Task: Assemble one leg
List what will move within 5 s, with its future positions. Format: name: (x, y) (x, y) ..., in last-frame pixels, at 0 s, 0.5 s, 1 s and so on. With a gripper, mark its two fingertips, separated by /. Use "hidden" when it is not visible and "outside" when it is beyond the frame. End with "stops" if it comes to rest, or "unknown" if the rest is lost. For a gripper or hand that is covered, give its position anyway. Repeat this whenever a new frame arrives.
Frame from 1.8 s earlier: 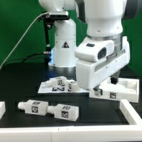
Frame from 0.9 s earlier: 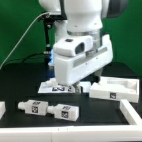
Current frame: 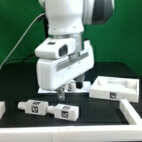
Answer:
white table leg with markers: (64, 112) (64, 112) (64, 112) (64, 113) (56, 96) (46, 82) (36, 84) (30, 91) (29, 94) stops
gripper: (69, 96)/(83, 86) (58, 108)/(71, 98) (53, 119)/(64, 108) (55, 117)/(62, 110) (57, 100)/(62, 96) (29, 81)/(35, 78) (30, 83)/(36, 80) (20, 94)/(26, 91) (18, 97)/(29, 92) (28, 80)/(45, 76) (61, 78)/(80, 75)

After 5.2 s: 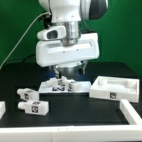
white square tabletop: (115, 89) (115, 89) (115, 89) (115, 89) (115, 89) (115, 89) (115, 89) (117, 86) (112, 74) (106, 72) (100, 69)
gripper: (60, 78)/(79, 75) (65, 77)/(84, 74) (81, 76)/(101, 74) (83, 75)/(102, 75) (87, 75)/(105, 76) (88, 80)/(105, 81) (92, 86)/(106, 87) (98, 86)/(100, 86) (83, 75)/(84, 74) (74, 76)/(75, 76) (73, 70)/(74, 70)

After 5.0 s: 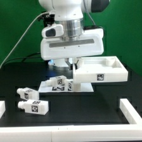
white square tabletop: (100, 69) (97, 70) (89, 85) (88, 88) (89, 99) (89, 104) (94, 112) (100, 115) stops
gripper: (73, 70)/(74, 70) (70, 70)/(72, 70) (62, 82)/(64, 82) (61, 86)/(62, 86) (59, 100)/(60, 100) (59, 100)/(60, 100) (59, 114)/(61, 114) (67, 117)/(69, 116) (59, 116)/(80, 114) (65, 87)/(88, 85) (64, 89)/(87, 86)

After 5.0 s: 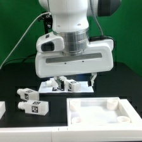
white table leg with markers: (73, 85) (73, 85) (73, 85) (73, 85) (73, 85) (73, 85) (73, 85) (73, 85) (78, 82) (84, 78) (92, 75)
gripper: (64, 89)/(87, 86) (58, 81)/(80, 78) (66, 80)/(87, 77) (72, 80)/(91, 77) (69, 82)/(87, 79) (67, 83)/(85, 80) (67, 84)/(84, 82) (68, 86)/(85, 85) (73, 86)/(80, 85) (84, 76)/(93, 75) (87, 76)/(96, 75)

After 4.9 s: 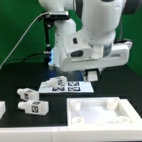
white table leg with markers: (91, 76) (96, 73) (102, 73) (112, 78) (114, 82) (119, 87) (125, 95) (126, 101) (124, 108) stops
gripper: (87, 75)/(96, 74) (92, 69)/(102, 68) (100, 63)/(111, 62) (104, 67)/(116, 66) (107, 71)/(119, 70) (114, 75)/(126, 75) (118, 85)/(130, 84) (120, 89)/(131, 88) (119, 96)/(130, 95) (119, 97)/(130, 96) (113, 95)/(137, 92)

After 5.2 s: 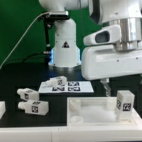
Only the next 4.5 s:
gripper: (114, 96)/(140, 92) (109, 106)/(135, 103) (116, 105)/(129, 105) (117, 105)/(129, 107) (121, 103)/(127, 108) (116, 102)/(141, 108) (114, 103)/(141, 105) (111, 106)/(132, 105) (117, 105)/(129, 106) (123, 103)/(130, 107)

